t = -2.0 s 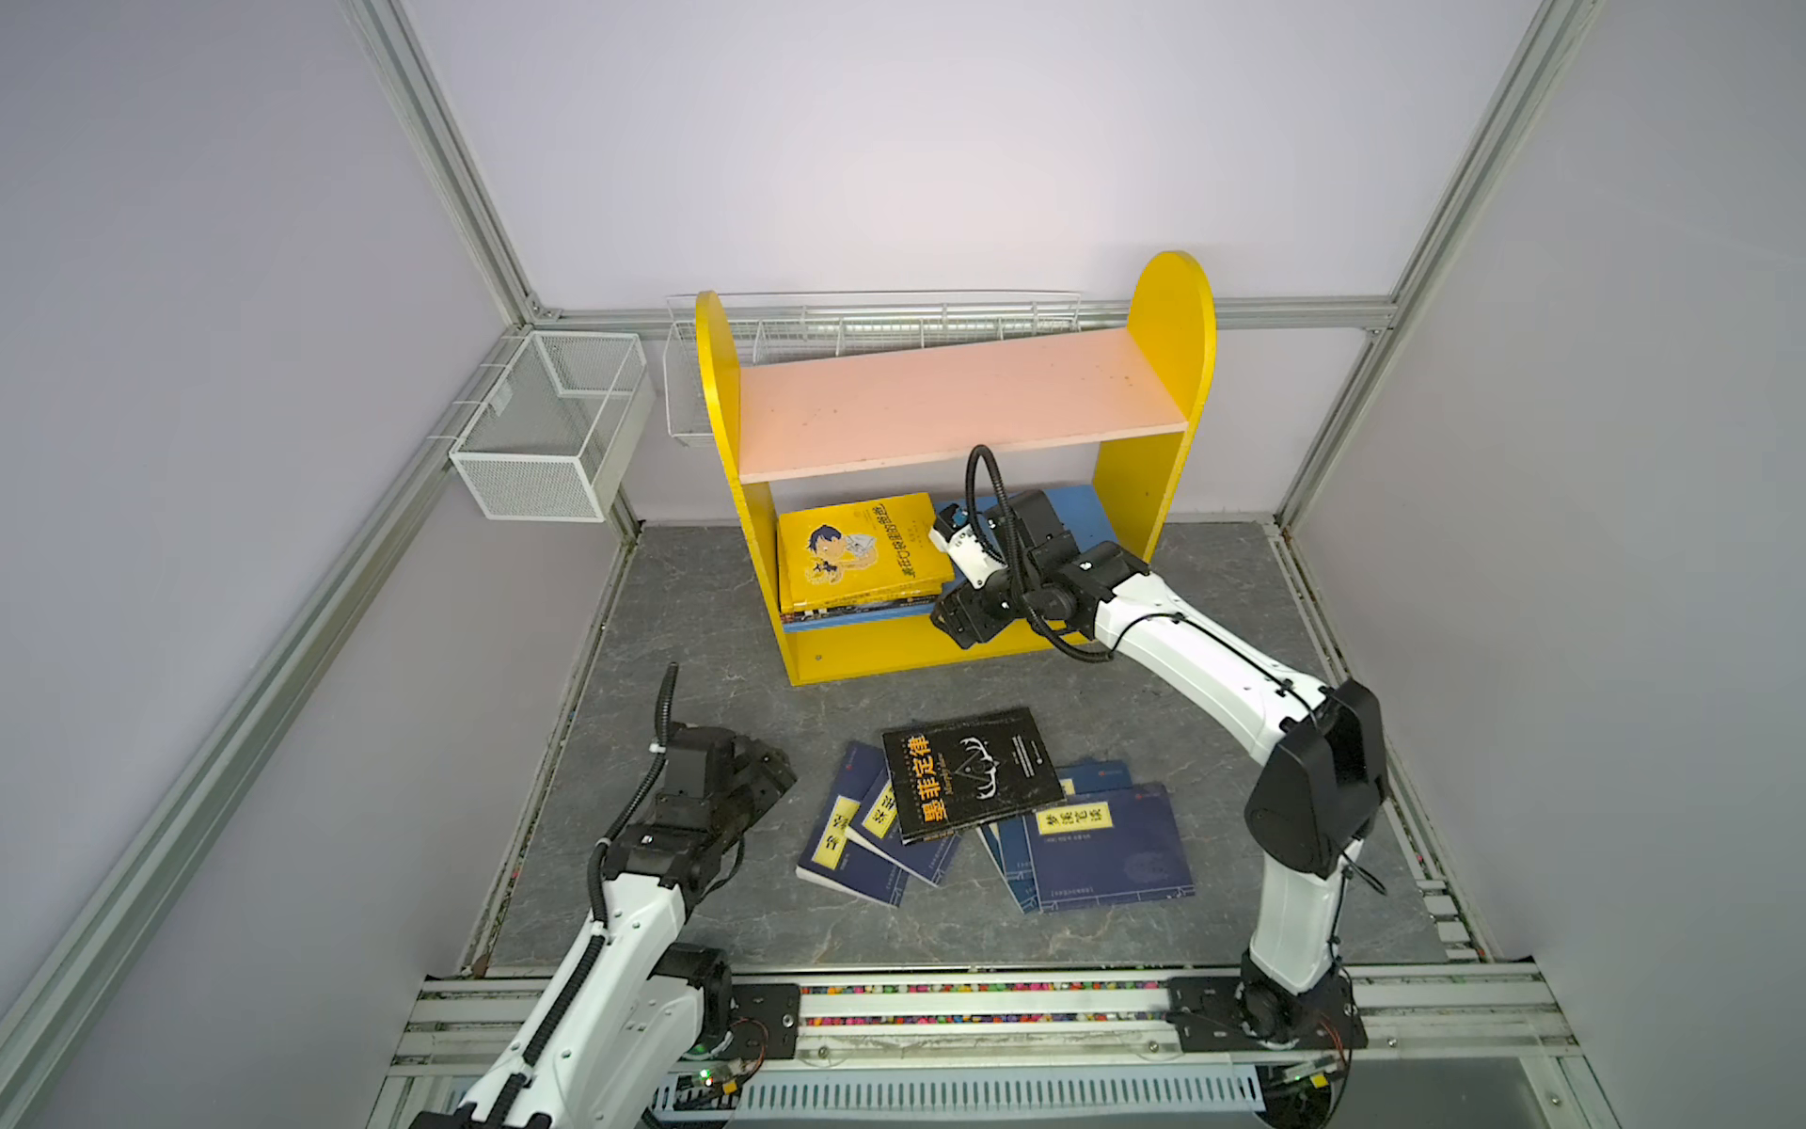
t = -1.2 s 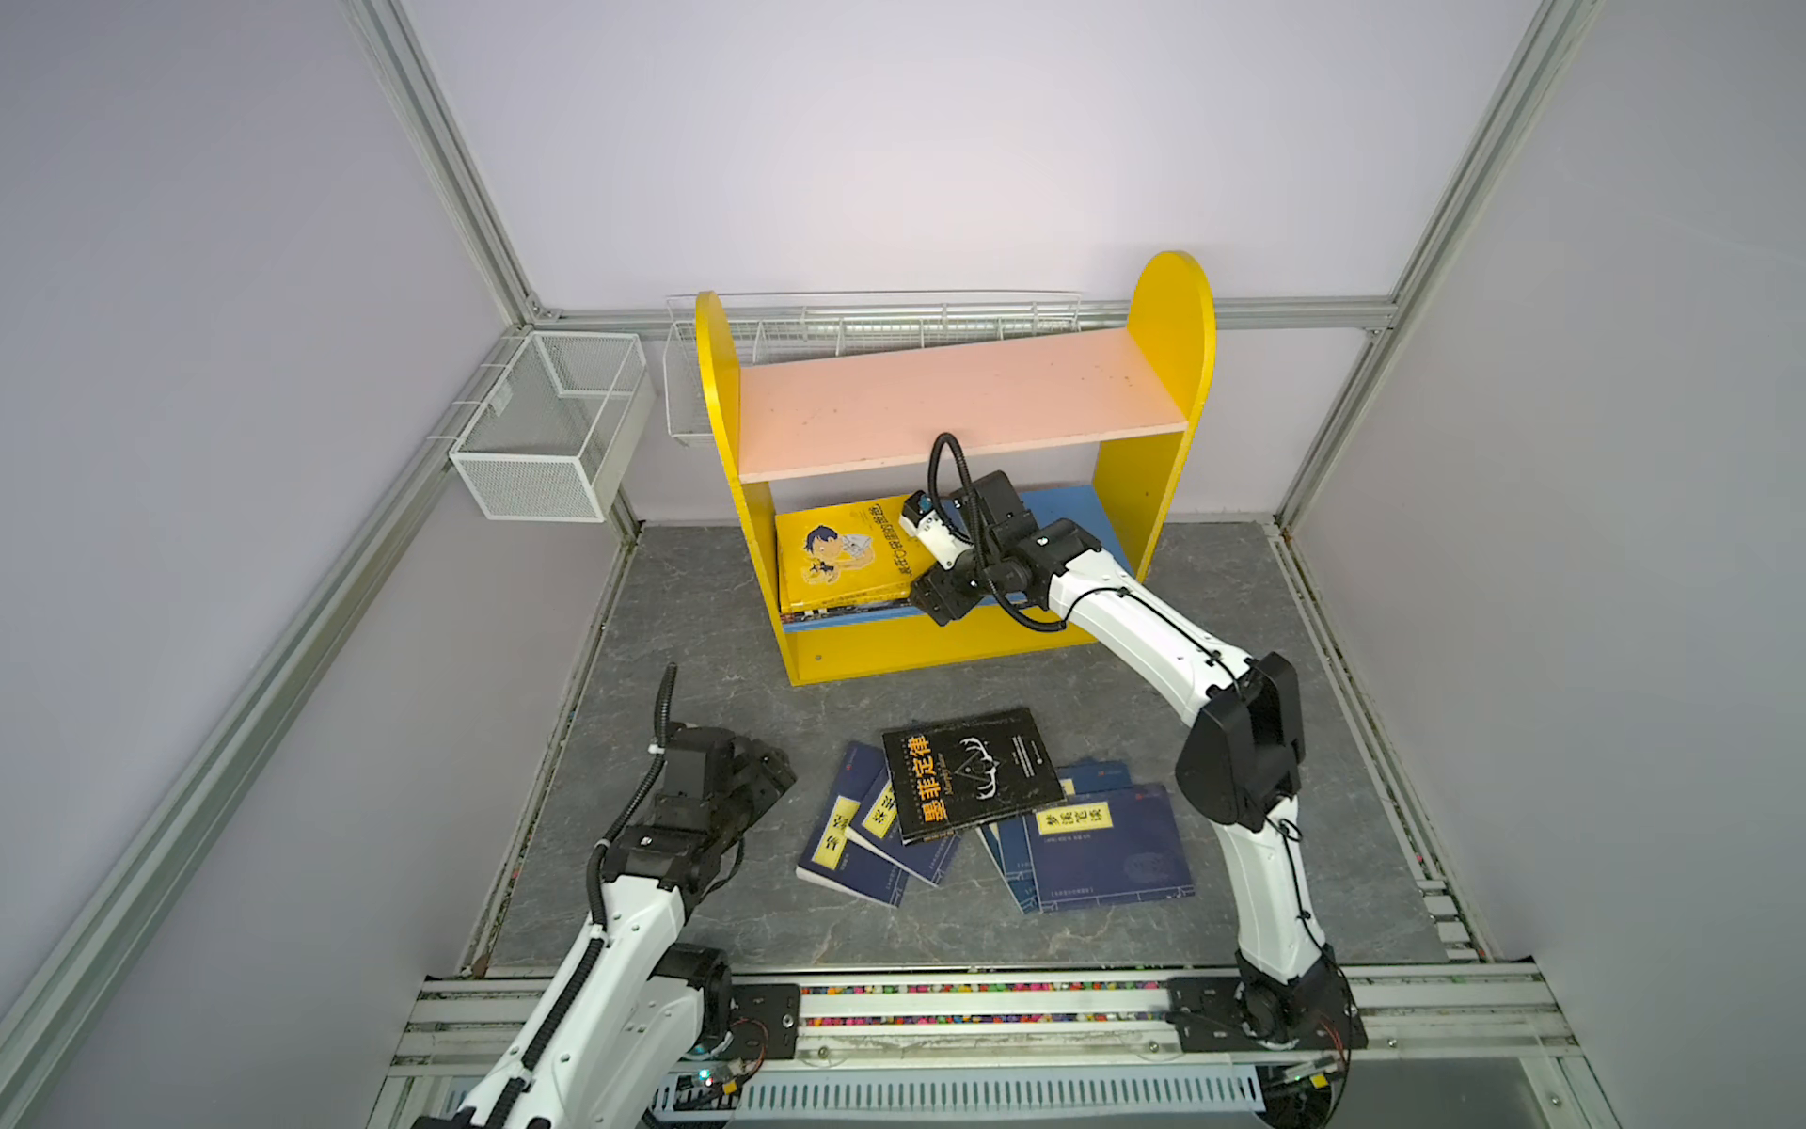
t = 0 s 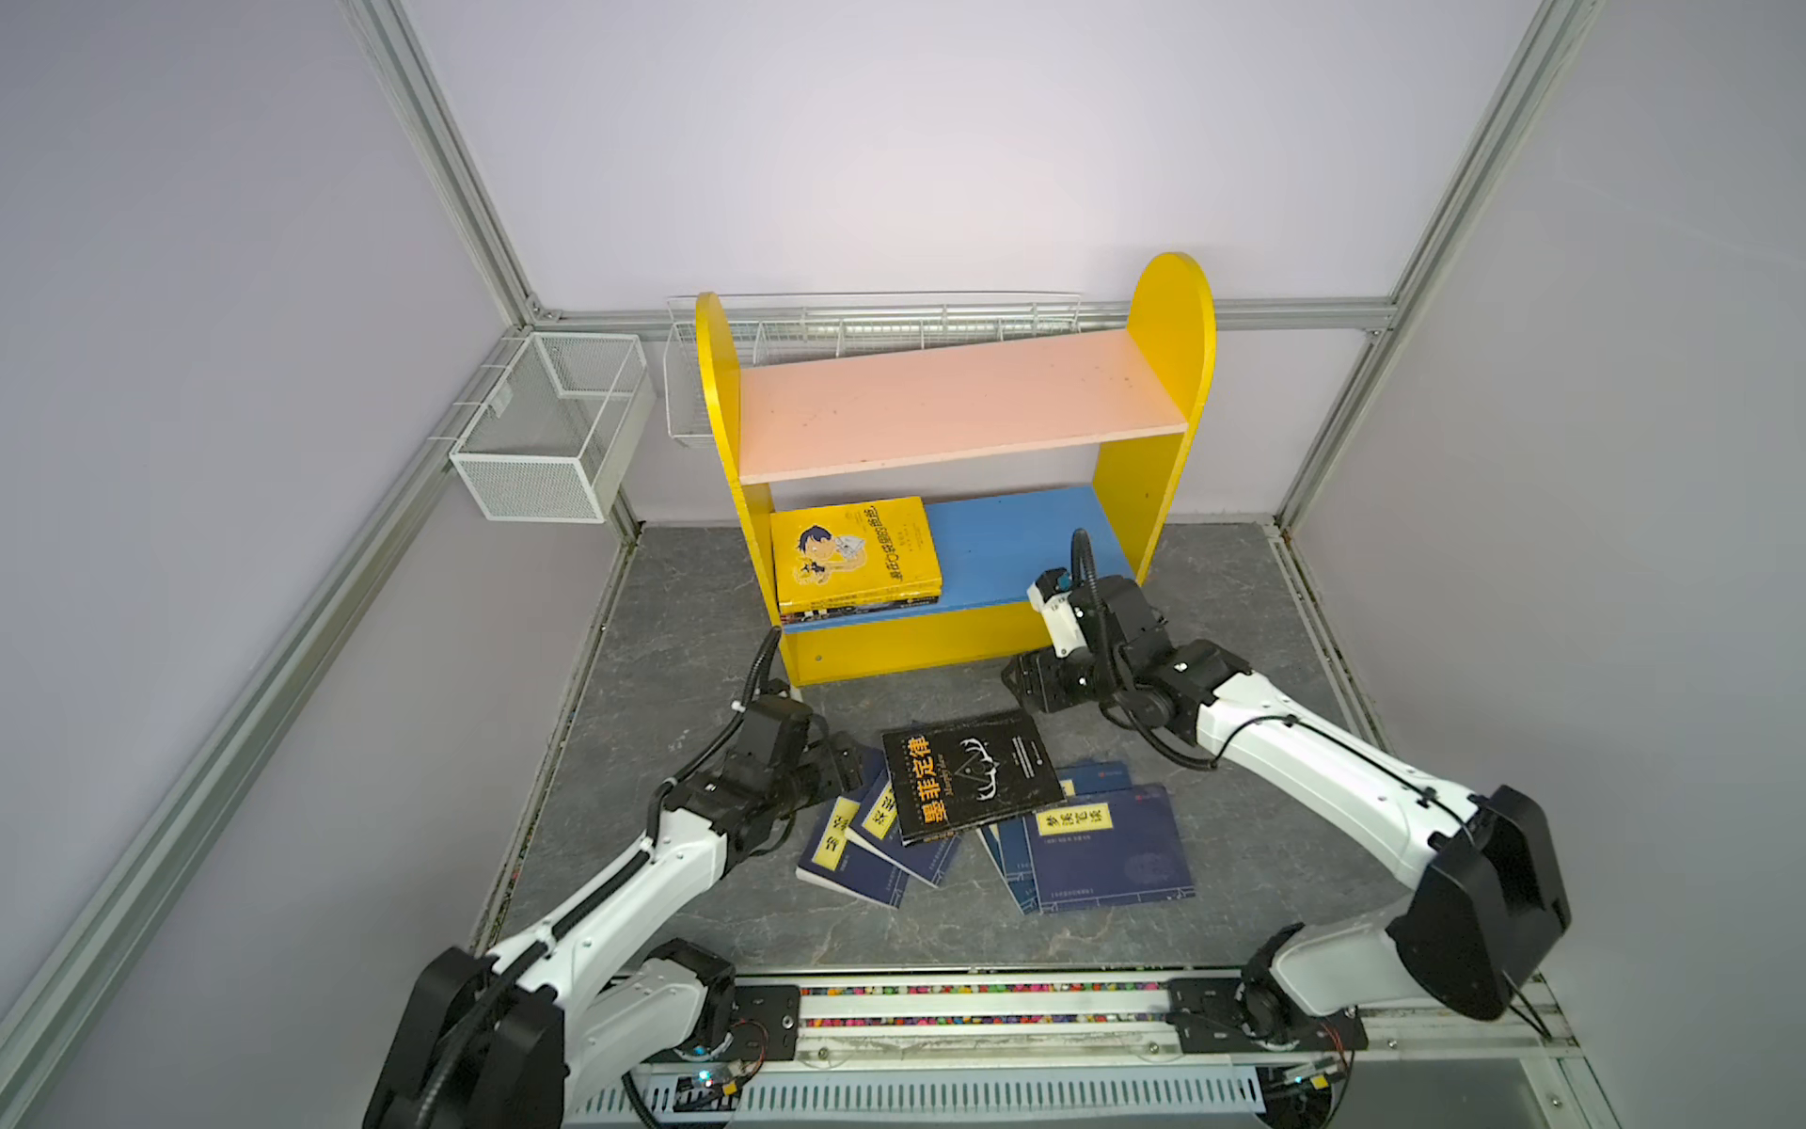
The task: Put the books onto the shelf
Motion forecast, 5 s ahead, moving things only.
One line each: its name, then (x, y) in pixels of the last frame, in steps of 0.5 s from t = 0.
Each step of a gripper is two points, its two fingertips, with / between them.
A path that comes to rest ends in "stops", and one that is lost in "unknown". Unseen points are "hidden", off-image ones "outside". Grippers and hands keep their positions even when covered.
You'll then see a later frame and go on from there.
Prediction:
black book with orange title: (971, 771) (971, 771) (974, 771) (967, 755) (967, 742) (974, 710) (958, 624) (925, 549) (879, 529) (855, 533) (852, 539)
robot's left gripper: (806, 773)/(861, 753) (863, 779)/(911, 778) (882, 772)/(910, 772) (887, 765)/(907, 765) (887, 765)/(907, 764) (833, 754)/(878, 746) (731, 801)/(768, 762) stops
robot's right gripper: (1002, 674)/(1051, 660) (1017, 783)/(1059, 780) (1018, 782)/(1050, 786) (1010, 737)/(1029, 740) (1013, 731)/(1025, 735) (1023, 718)/(1029, 720) (1037, 623)/(1041, 624) (996, 557)/(999, 560) (941, 531)/(944, 535) (916, 535)/(919, 539) (906, 547)/(924, 560)

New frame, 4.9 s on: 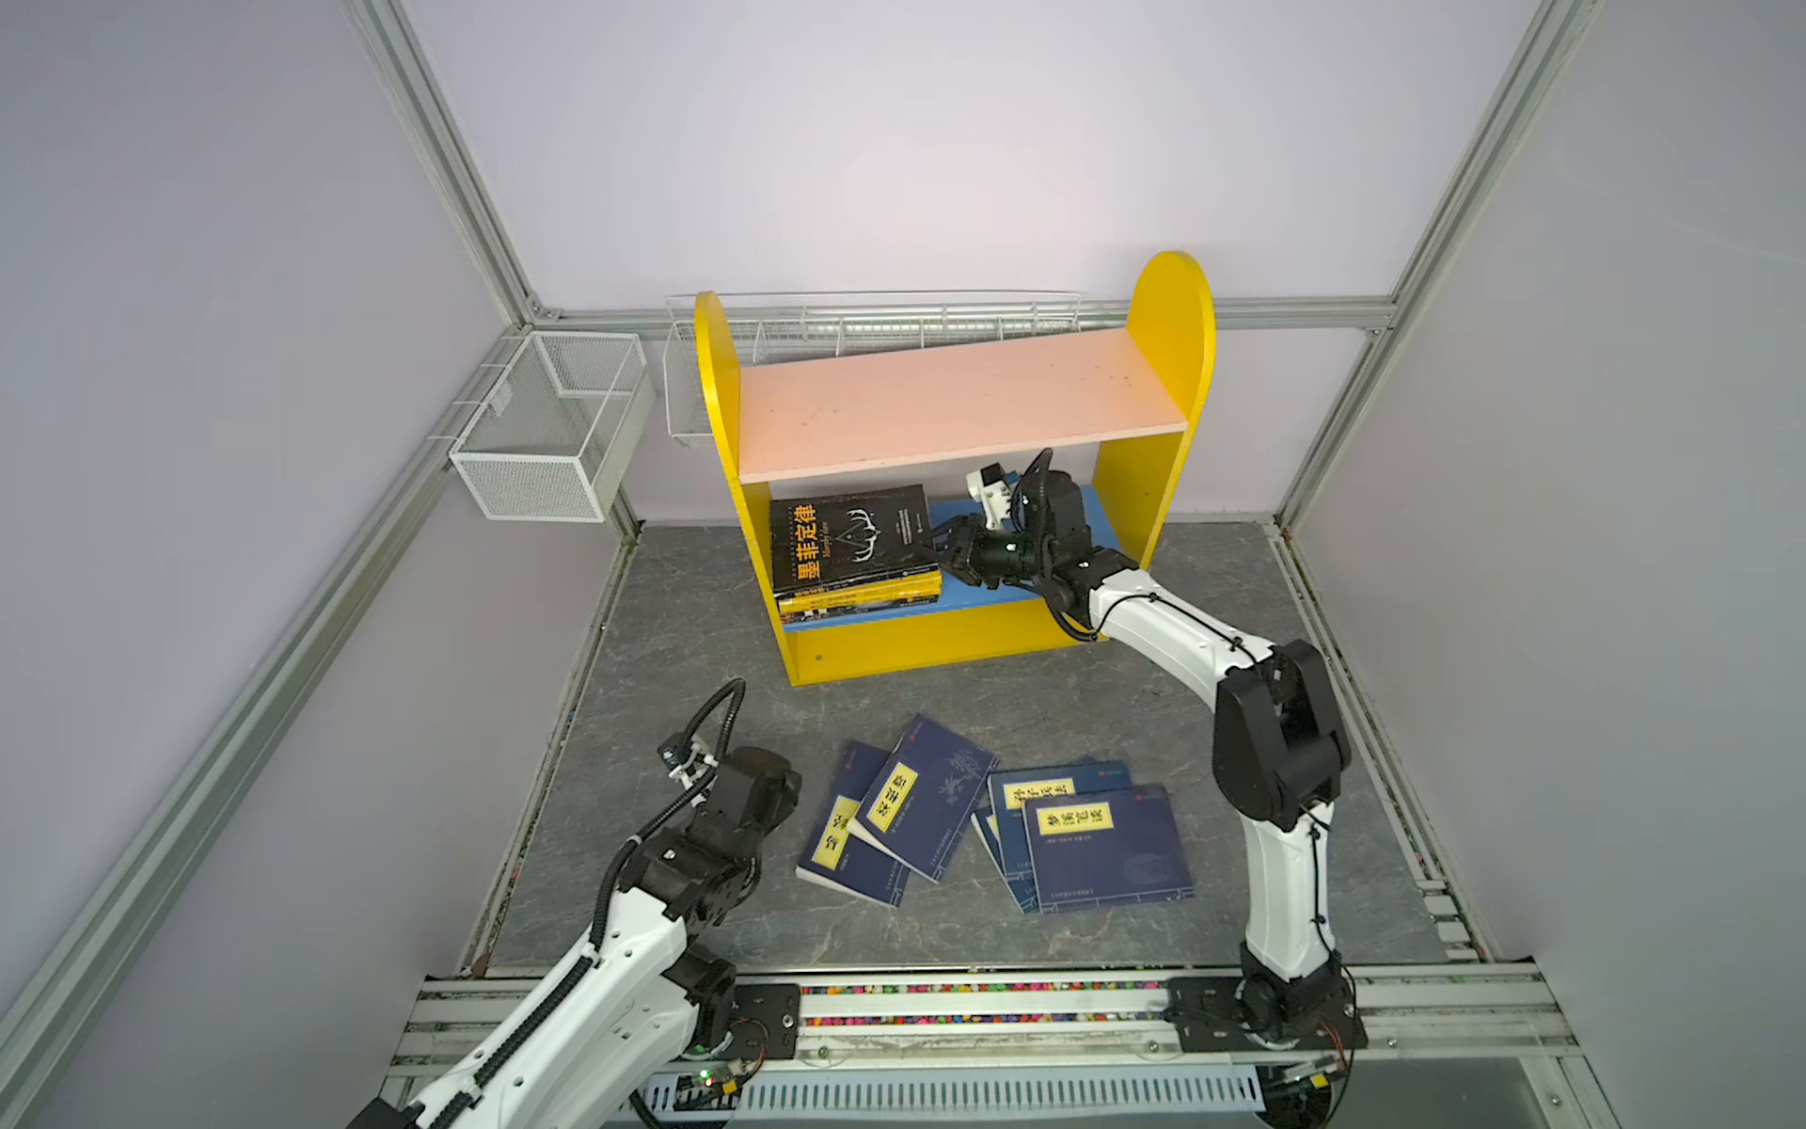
robot's left gripper: (729, 806)/(770, 771) (729, 805)/(770, 770) (730, 806)/(772, 771) (731, 804)/(773, 770) (730, 805)/(773, 770) (729, 806)/(771, 771) (728, 804)/(773, 771) (797, 792)/(844, 778) (836, 802)/(882, 798) (851, 807)/(874, 806) (865, 798)/(877, 797)
robot's right gripper: (910, 542)/(921, 552) (913, 549)/(944, 559) (915, 585)/(955, 579) (908, 591)/(944, 567) (915, 602)/(948, 572) (912, 592)/(936, 567) (916, 603)/(954, 571) (966, 710)/(1006, 683) (972, 793)/(1012, 772) (958, 783)/(997, 772) (940, 758)/(967, 755)

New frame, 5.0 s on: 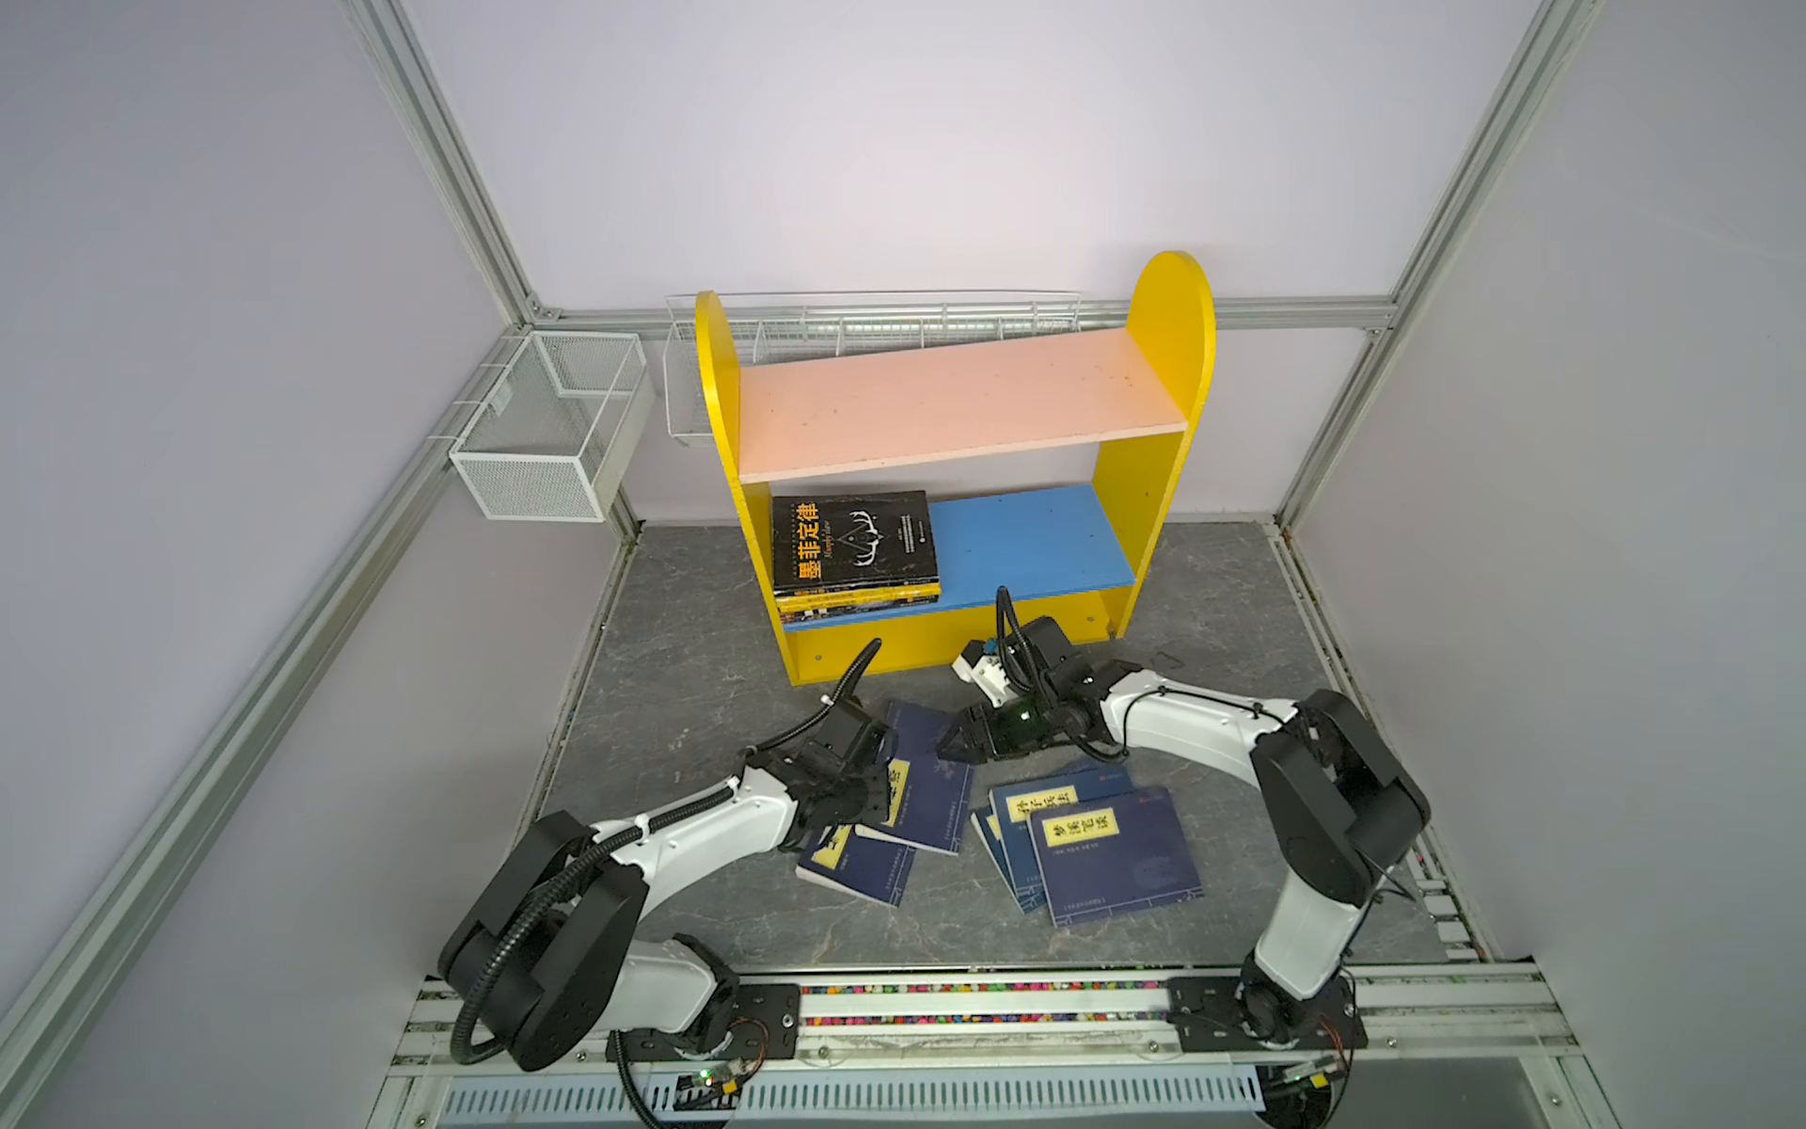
navy book with yellow label: (920, 776) (927, 770) (930, 765) (925, 750) (943, 708) (969, 630) (969, 585) (960, 564) (962, 596) (976, 638) (974, 649)
robot's left gripper: (865, 798)/(877, 797) (871, 792)/(880, 792) (877, 788)/(881, 788) (880, 787)/(884, 787) (858, 747)/(902, 745) (895, 725)/(947, 728) (953, 689)/(990, 703) (964, 653)/(987, 657) (938, 647)/(941, 648) (952, 690)/(955, 691) (947, 700)/(951, 701)
robot's right gripper: (938, 754)/(964, 751) (953, 725)/(986, 725) (951, 745)/(982, 749) (945, 725)/(955, 729) (953, 696)/(957, 696) (1002, 604)/(1005, 605) (1002, 576)/(1004, 578) (990, 566)/(991, 568) (998, 597)/(1000, 599) (1029, 624)/(1038, 627) (1036, 628)/(1039, 629)

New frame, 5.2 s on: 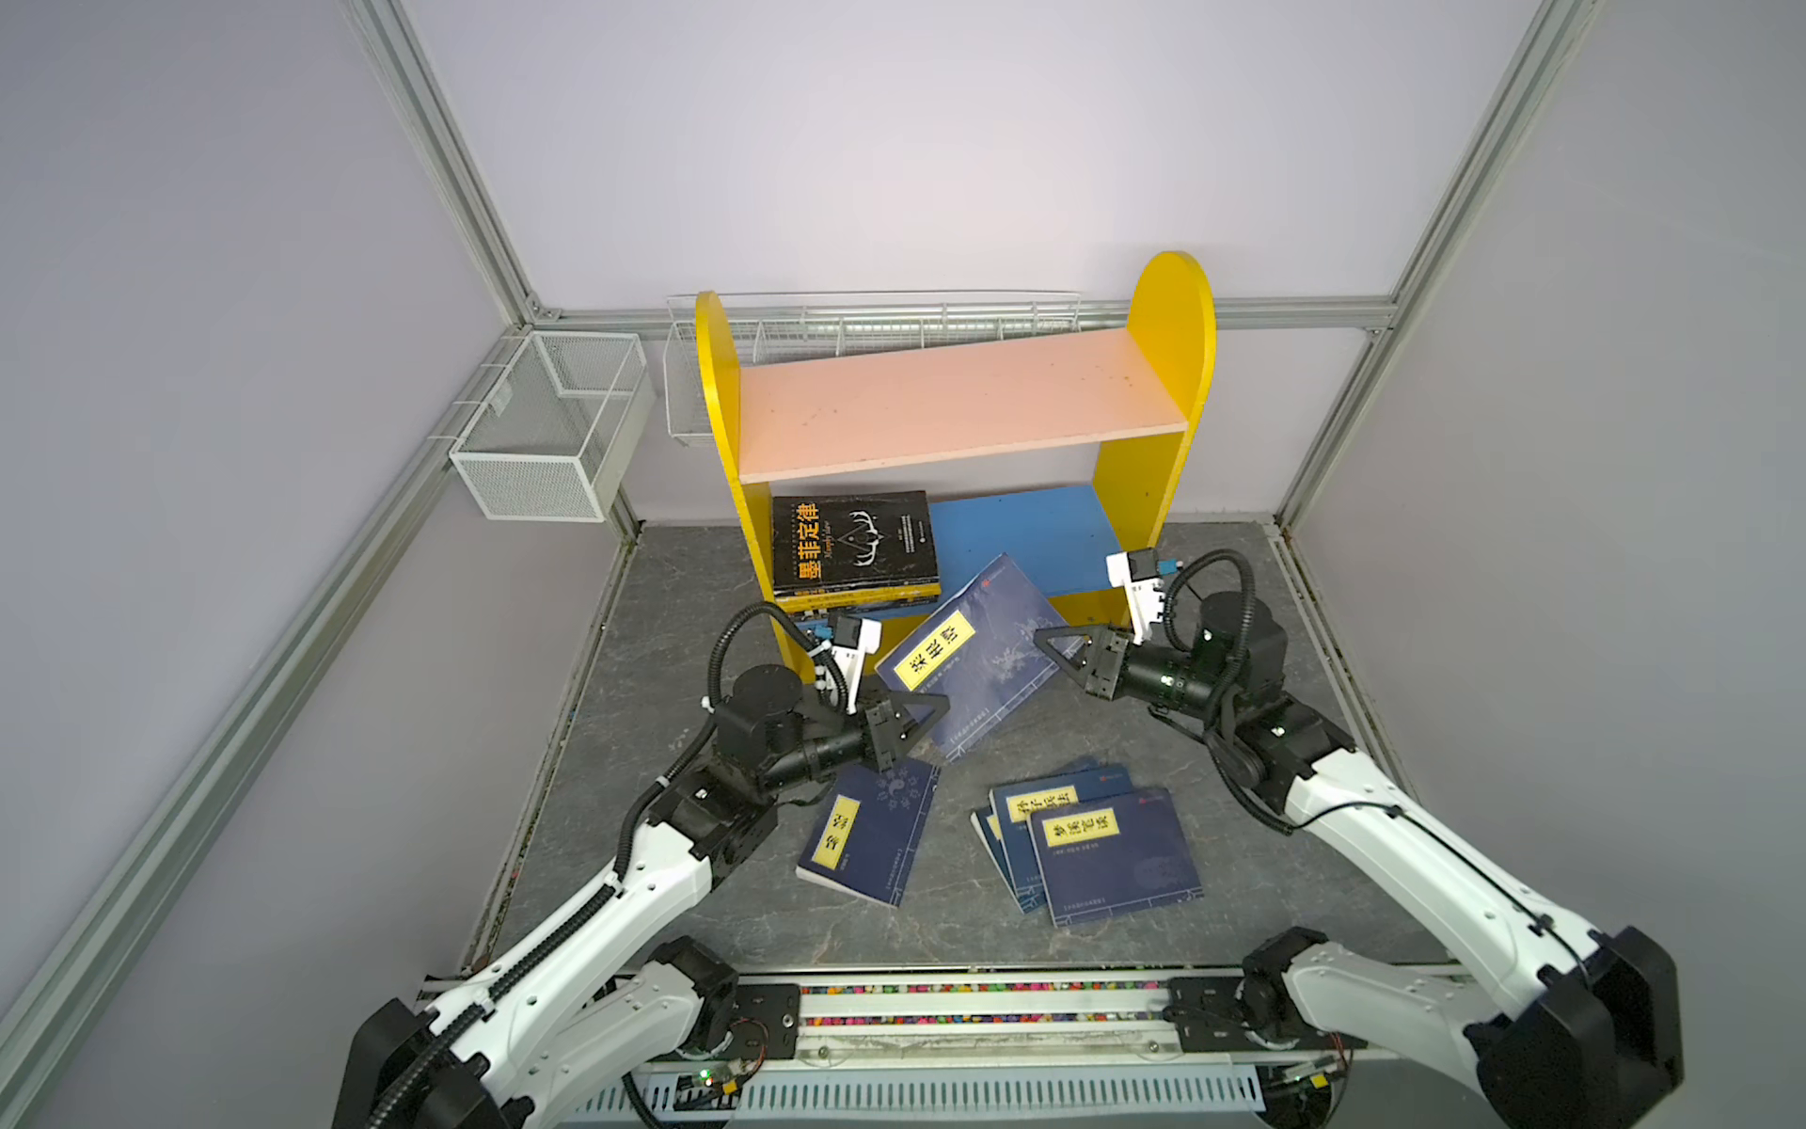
navy book with yellow label: (974, 655) (1013, 624) (996, 446) (888, 378) (832, 399) (818, 410) stops
robot's left gripper: (936, 698)/(940, 699) (875, 664)/(894, 661) (792, 736)/(818, 720) (777, 755)/(804, 738) (768, 765)/(796, 747) stops
robot's right gripper: (1037, 636)/(1040, 636) (1063, 628)/(1066, 626) (1065, 466)/(1067, 465) (912, 385)/(916, 388) (891, 403)/(895, 407) (861, 412)/(877, 426) (840, 420)/(888, 436) (876, 453)/(943, 442) (891, 504)/(945, 456) (887, 499)/(935, 442) (892, 473)/(942, 417)

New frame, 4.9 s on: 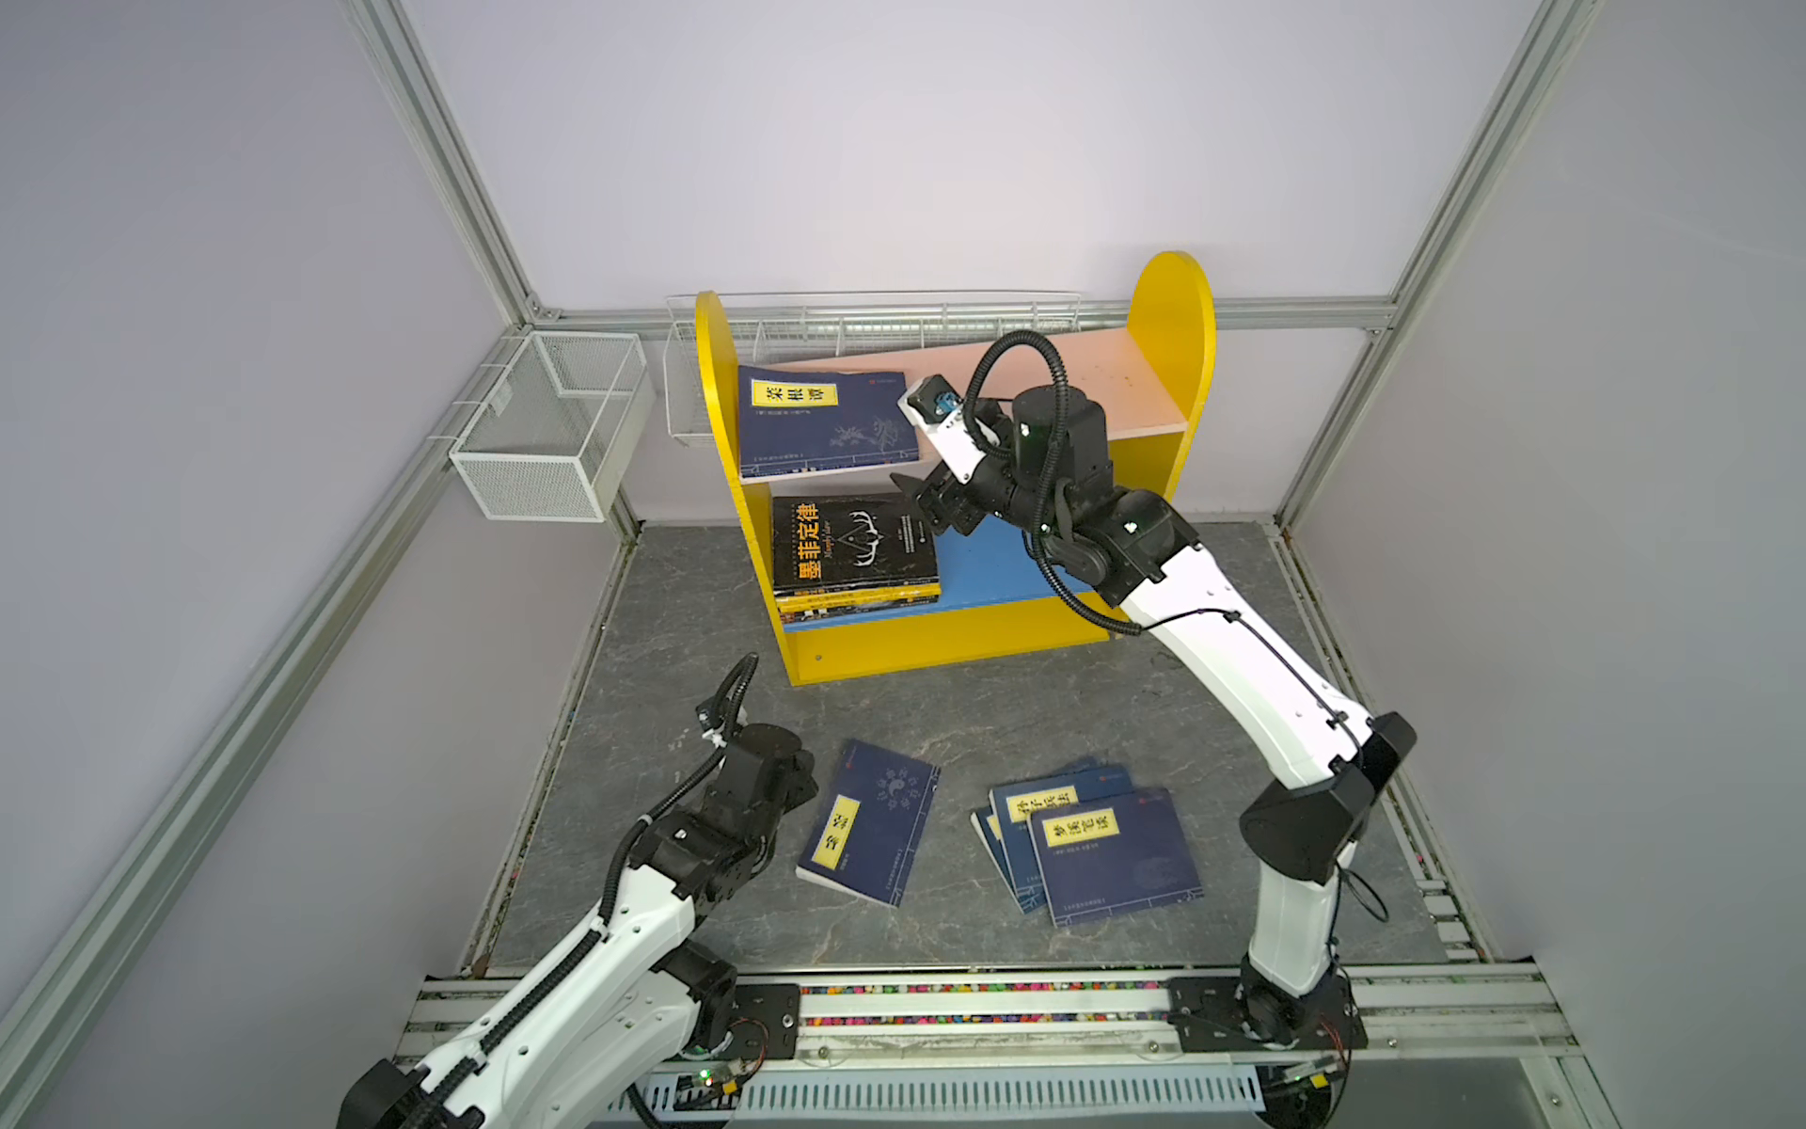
navy book with yellow label: (866, 821) (866, 821) (866, 821) (866, 821) (866, 821) (866, 821) (866, 821) (866, 821) (870, 820) (892, 809) (917, 787)
robot's left gripper: (767, 766)/(796, 750) (767, 767)/(796, 752) (768, 771)/(797, 756) (768, 771)/(797, 756) (769, 771)/(797, 756) (768, 772)/(797, 757) (763, 770)/(792, 755) (774, 764)/(807, 753) (812, 802)/(843, 795) (852, 785)/(864, 784) (875, 775)/(879, 774)
robot's right gripper: (894, 477)/(944, 420) (872, 477)/(917, 424) (866, 479)/(910, 425) (869, 477)/(911, 423) (871, 467)/(913, 419) (861, 457)/(905, 413) (857, 447)/(905, 407) (942, 497)/(1002, 450) (929, 792)/(964, 762) (922, 819)/(957, 802) (934, 752)/(968, 758)

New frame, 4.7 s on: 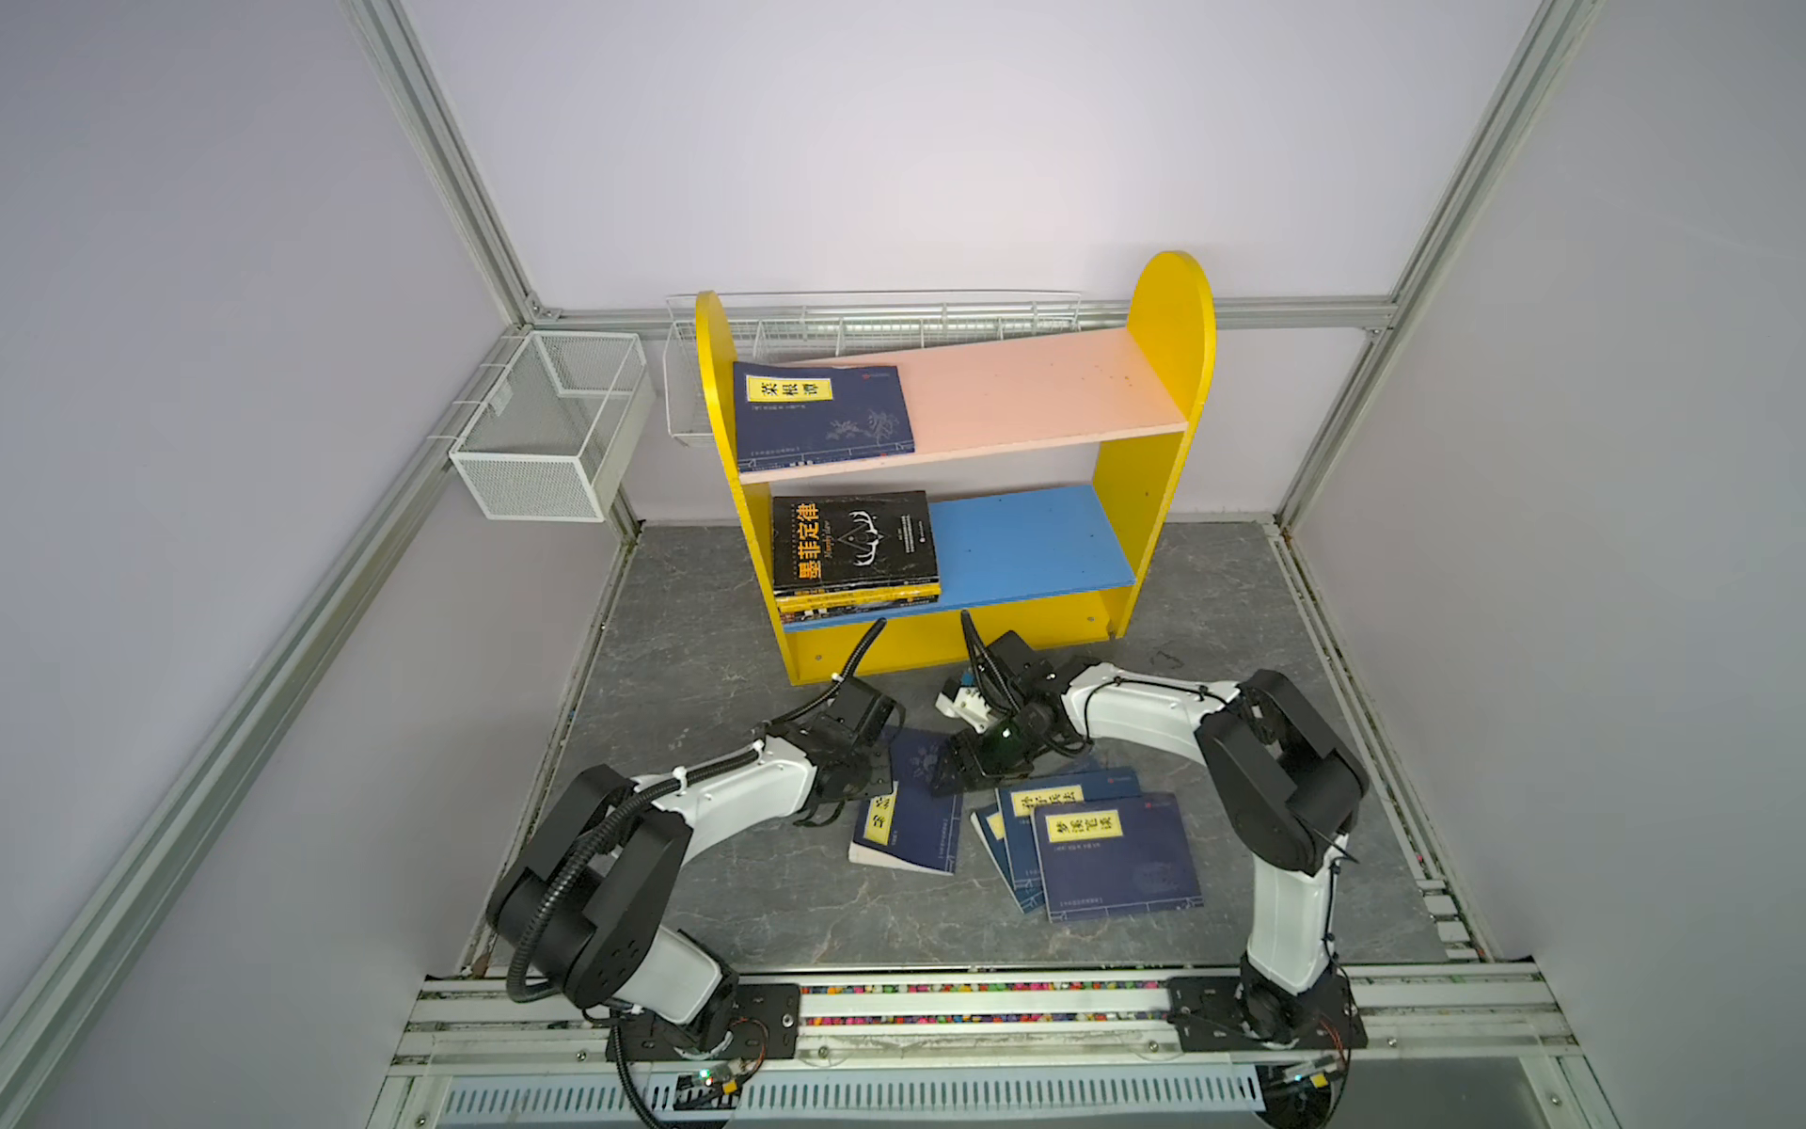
navy book with yellow label: (909, 799) (923, 778) (937, 759) (962, 707) (995, 613) (987, 588) (974, 575) (971, 589) (972, 627) (972, 658) (966, 648)
robot's left gripper: (866, 780)/(871, 780) (875, 775)/(879, 774) (885, 778)/(888, 778) (861, 729)/(903, 727) (921, 707)/(962, 709) (952, 687)/(987, 698) (966, 667)/(996, 675) (971, 656)/(975, 657) (949, 693)/(953, 695) (939, 733)/(943, 737) (937, 732)/(941, 736)
robot's right gripper: (931, 794)/(967, 789) (929, 734)/(958, 742) (925, 730)/(928, 731) (977, 654)/(980, 654) (1030, 591)/(1033, 592) (1031, 569)/(1034, 570) (1009, 565)/(1010, 566) (1009, 576)/(1011, 577) (1074, 582)/(1108, 565) (1049, 640)/(1062, 620) (1046, 652)/(1049, 642)

